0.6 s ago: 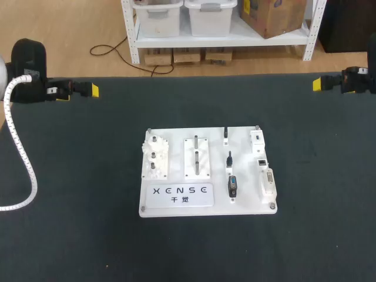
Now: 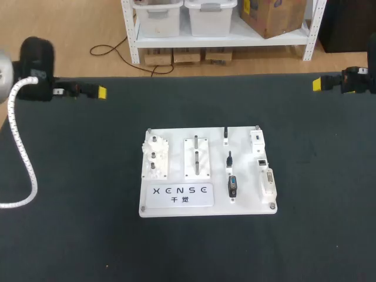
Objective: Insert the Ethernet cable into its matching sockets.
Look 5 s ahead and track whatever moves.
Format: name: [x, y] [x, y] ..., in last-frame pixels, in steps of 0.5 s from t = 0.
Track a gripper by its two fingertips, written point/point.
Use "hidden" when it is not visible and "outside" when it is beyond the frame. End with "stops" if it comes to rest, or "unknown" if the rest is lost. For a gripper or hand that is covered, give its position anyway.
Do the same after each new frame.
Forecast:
robot's left gripper: [78, 99]/[104, 99] [130, 98]/[149, 113] [162, 115]/[168, 143] [166, 130]/[167, 161] [166, 136]/[169, 166] stops
robot's right gripper: [313, 93]/[339, 95] [313, 93]/[339, 95] [313, 93]/[339, 95] [313, 93]/[339, 95] [313, 93]/[339, 95] [285, 100]/[312, 101] [227, 132]/[260, 133] [219, 158]/[254, 156] [217, 164]/[249, 161] [223, 166]/[239, 164] [227, 165]/[232, 165]

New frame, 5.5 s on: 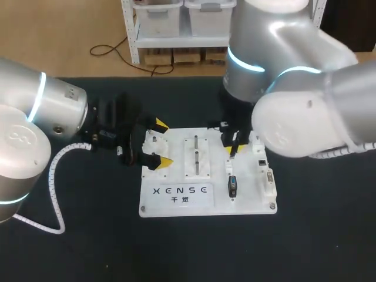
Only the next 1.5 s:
black Ethernet cable plug: [234, 150] [259, 150] [264, 154] [265, 155]
robot's right gripper: [230, 156]/[235, 155] [255, 156]/[260, 156] [260, 159]/[265, 158] [261, 159]/[266, 159]

